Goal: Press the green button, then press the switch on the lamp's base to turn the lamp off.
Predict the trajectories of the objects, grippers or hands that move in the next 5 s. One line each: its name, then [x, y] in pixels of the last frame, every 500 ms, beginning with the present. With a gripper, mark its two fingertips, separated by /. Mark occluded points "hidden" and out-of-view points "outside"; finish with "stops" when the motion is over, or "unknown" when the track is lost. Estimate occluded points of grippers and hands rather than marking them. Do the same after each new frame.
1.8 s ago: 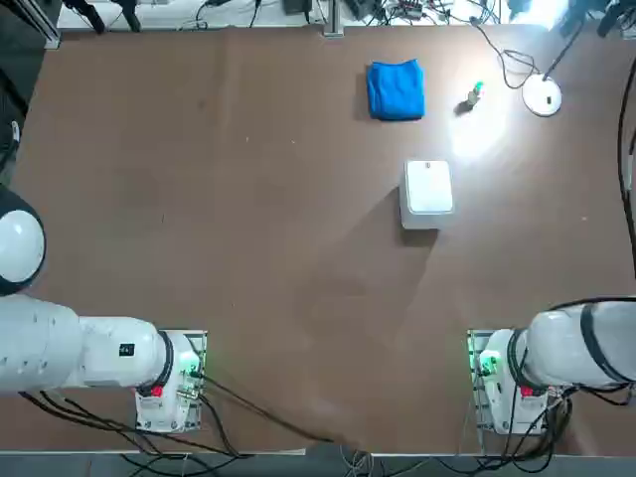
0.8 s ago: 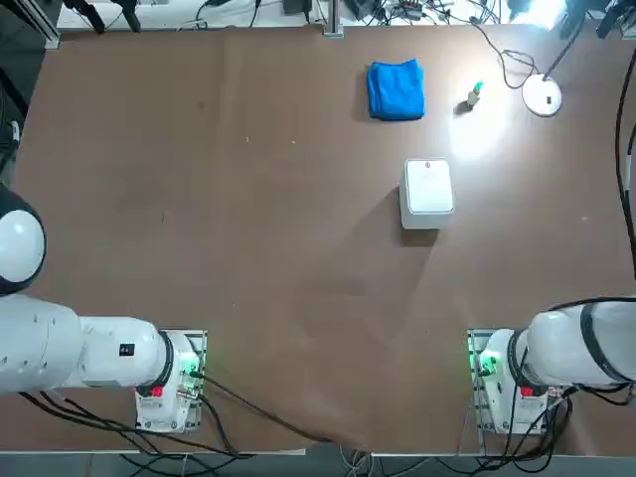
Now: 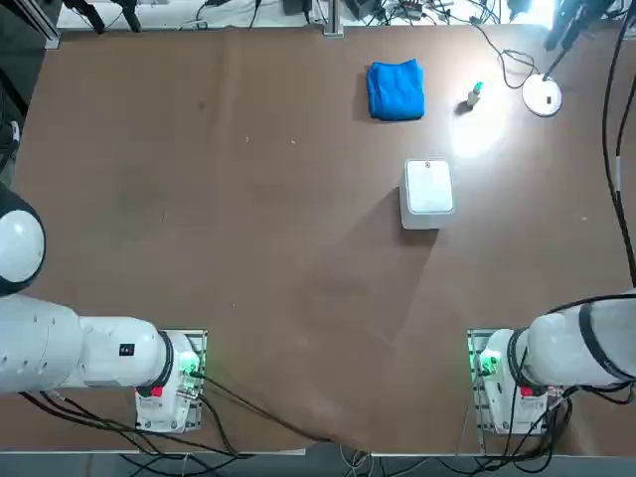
right gripper: [549, 49]/[565, 48] [515, 65]/[524, 64] [491, 77]/[496, 77] [482, 80]/[487, 80] [479, 82]/[484, 82] [478, 86]/[481, 86] stops

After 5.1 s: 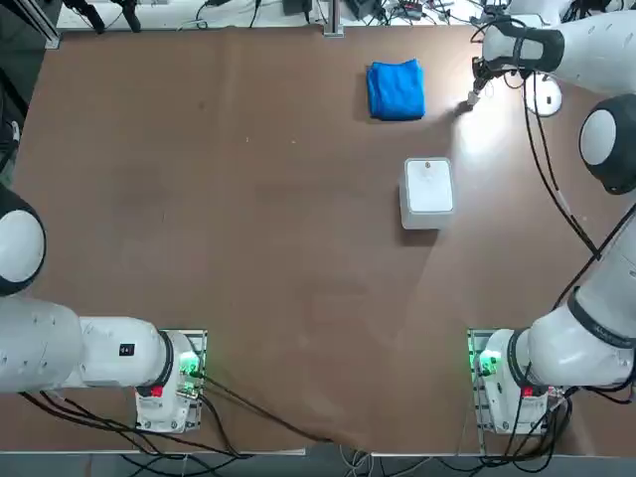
right gripper: [475, 89]/[480, 89] [476, 89]/[480, 89] [480, 81]/[485, 81] [495, 64]/[502, 63] [532, 71]/[539, 72] [574, 89]/[580, 91] [561, 98]/[567, 100] [548, 101]/[552, 103] stops

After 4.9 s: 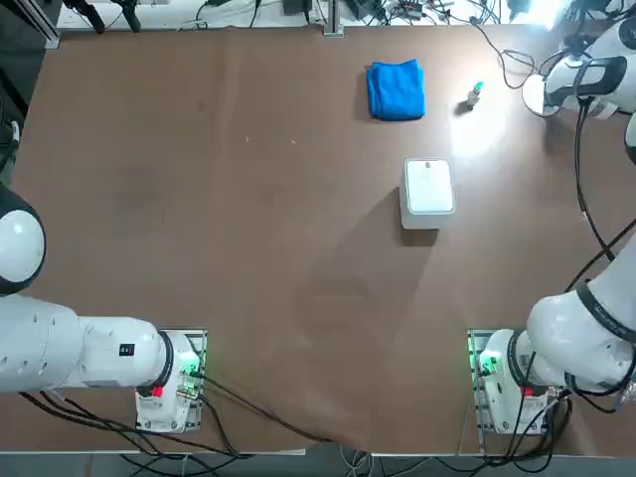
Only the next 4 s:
right gripper: [547, 101]/[551, 103] [547, 102]/[551, 104] [547, 102]/[551, 104] [547, 102]/[551, 104] [559, 95]/[566, 96] [563, 76]/[572, 78] [528, 47]/[551, 52] [505, 40]/[539, 41] [529, 35]/[565, 33]

